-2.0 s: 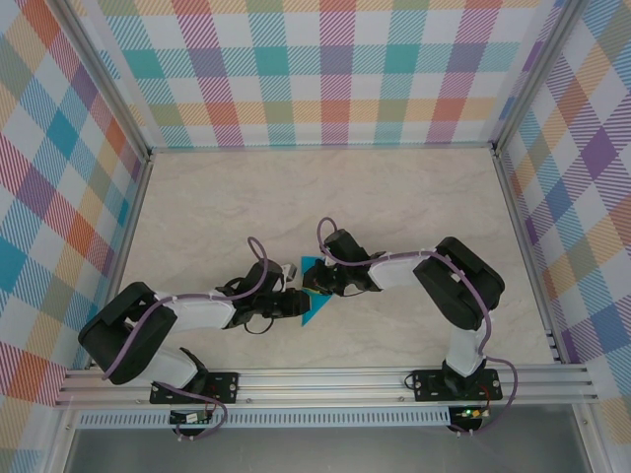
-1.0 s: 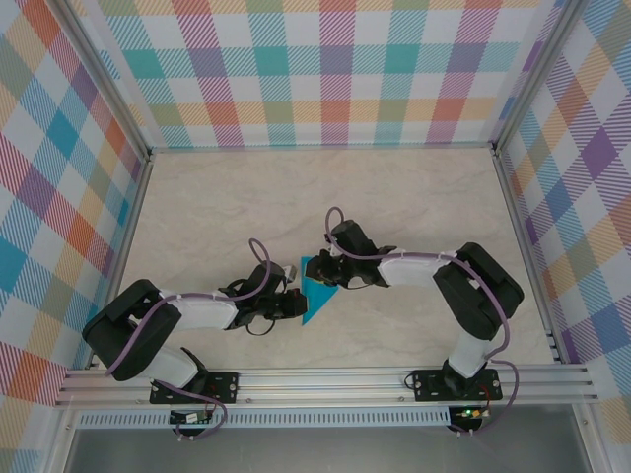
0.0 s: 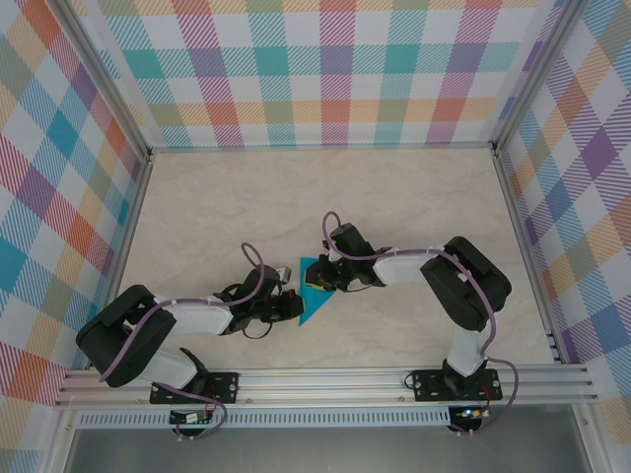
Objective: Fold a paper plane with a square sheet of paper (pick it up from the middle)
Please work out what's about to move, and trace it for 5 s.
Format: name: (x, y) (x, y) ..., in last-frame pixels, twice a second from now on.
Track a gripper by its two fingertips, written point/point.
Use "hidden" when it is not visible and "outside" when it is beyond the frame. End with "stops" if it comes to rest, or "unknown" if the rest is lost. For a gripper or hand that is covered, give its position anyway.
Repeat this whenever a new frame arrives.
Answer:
robot's left gripper: (303, 306)/(303, 306) (303, 306)/(303, 306) (301, 306)/(304, 305) (298, 307)/(305, 305) (299, 308)/(303, 308) (299, 309)/(302, 309) (290, 312)/(296, 312) (311, 304)/(316, 303) (307, 314)/(313, 312) (302, 319)/(307, 317) (299, 317)/(305, 315)

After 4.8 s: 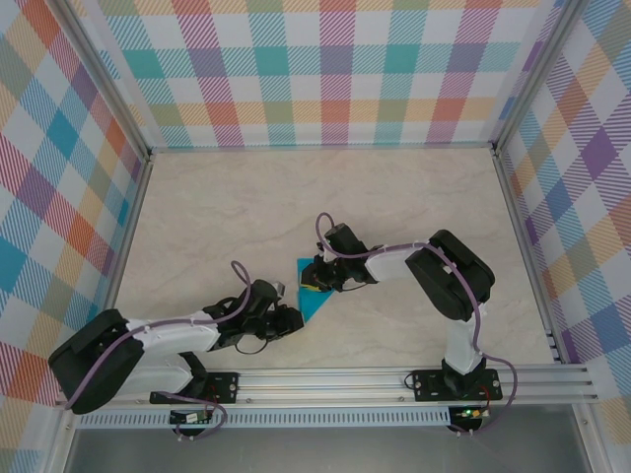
robot's left gripper: (298, 326)/(303, 323) (305, 305)/(310, 302) (304, 312)/(310, 308) (296, 320)/(302, 316) (305, 302)/(310, 297) (310, 310)/(315, 305) (296, 322)/(302, 317) (310, 306)/(316, 301) (304, 318)/(309, 313) (296, 319)/(301, 314) (285, 308)/(291, 303)

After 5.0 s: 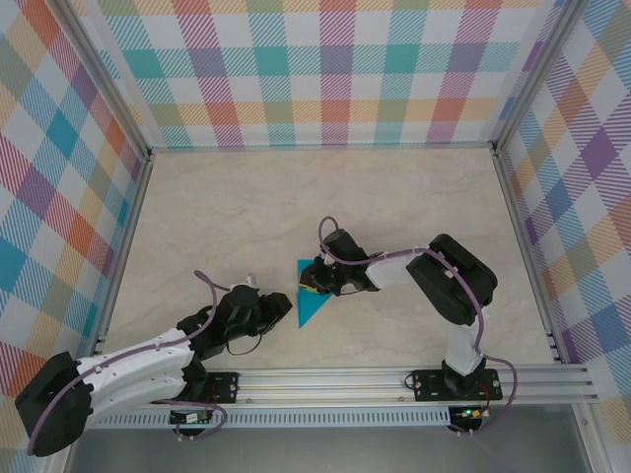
robot's left gripper: (285, 308)/(291, 302) (309, 298)/(312, 296) (304, 307)/(305, 306) (303, 307)/(303, 307) stops
robot's right gripper: (300, 284)/(303, 287) (300, 284)/(303, 287) (300, 285)/(304, 287) (313, 265)/(316, 267) (304, 289)/(304, 289) (310, 284)/(310, 284) (322, 264)/(323, 264) (332, 246)/(333, 247) (308, 288)/(309, 288) (321, 276)/(321, 276) (332, 252)/(333, 252)

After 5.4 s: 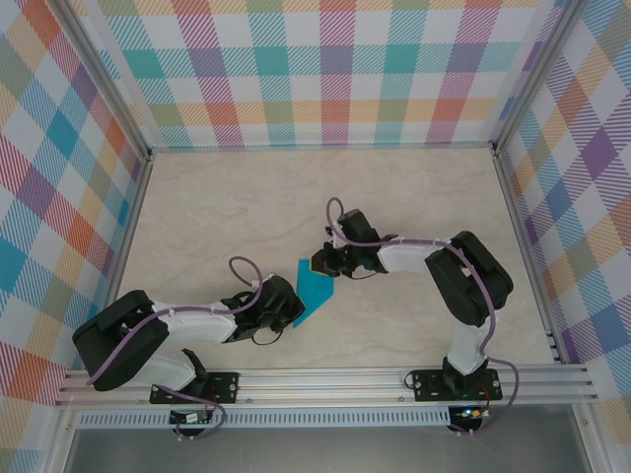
robot's left gripper: (300, 307)/(300, 307) (298, 308)/(298, 308) (305, 292)/(305, 292) (309, 299)/(309, 299) (308, 311)/(308, 311) (286, 326)/(287, 325) (296, 309)/(297, 307) (298, 316)/(300, 315) (290, 325)/(292, 323) (298, 311)/(299, 309) (293, 319)/(294, 318)
robot's right gripper: (311, 267)/(312, 268) (313, 281)/(313, 281) stops

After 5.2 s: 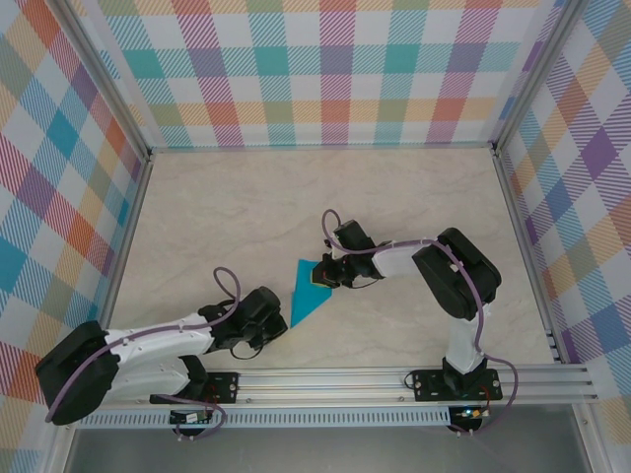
blue sheet of paper: (311, 288) (311, 288) (311, 288) (311, 288) (311, 288) (310, 287) (309, 286) (322, 270) (341, 266) (341, 286) (321, 296)
robot's left gripper: (281, 328)/(283, 327) (274, 315)/(280, 311) (287, 288)/(301, 282) (289, 294)/(302, 289) (289, 294)/(299, 291) (289, 294)/(298, 291) (285, 295)/(295, 292) (274, 291)/(284, 285) (245, 294)/(258, 285) (231, 296)/(244, 286) (241, 300)/(254, 290)
robot's right gripper: (313, 281)/(313, 281) (315, 281)/(320, 281) (331, 283)/(341, 287) (324, 284)/(334, 290) (320, 281)/(329, 287) (313, 274)/(323, 281) (308, 270)/(317, 276) (312, 273)/(312, 273) (359, 241)/(361, 240) (313, 284)/(323, 279) (307, 269)/(323, 268)

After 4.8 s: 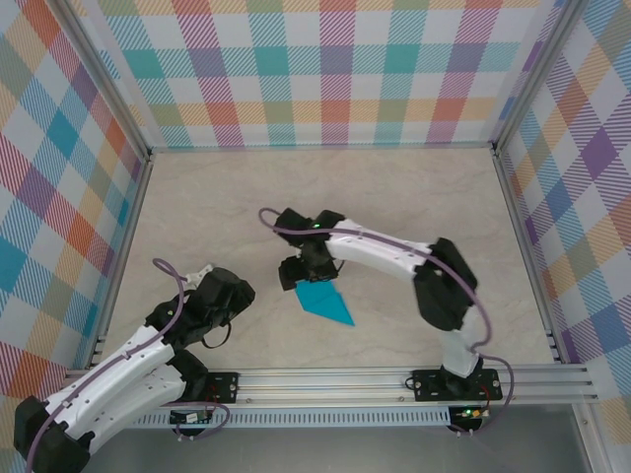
robot's left gripper: (233, 300)/(247, 290) (255, 303)/(269, 293) (262, 303)/(276, 294) (263, 303)/(278, 294) (269, 301)/(284, 292) (274, 300)/(289, 291) (279, 300)/(293, 290) (288, 296)/(302, 285) (296, 292)/(308, 281) (301, 288)/(311, 278) (303, 282)/(307, 278)
robot's right gripper: (292, 285)/(319, 278) (309, 280)/(315, 280) (316, 280)/(321, 282) (317, 274)/(323, 278) (321, 273)/(325, 274) (324, 294)/(327, 294) (331, 299)/(334, 300) stops

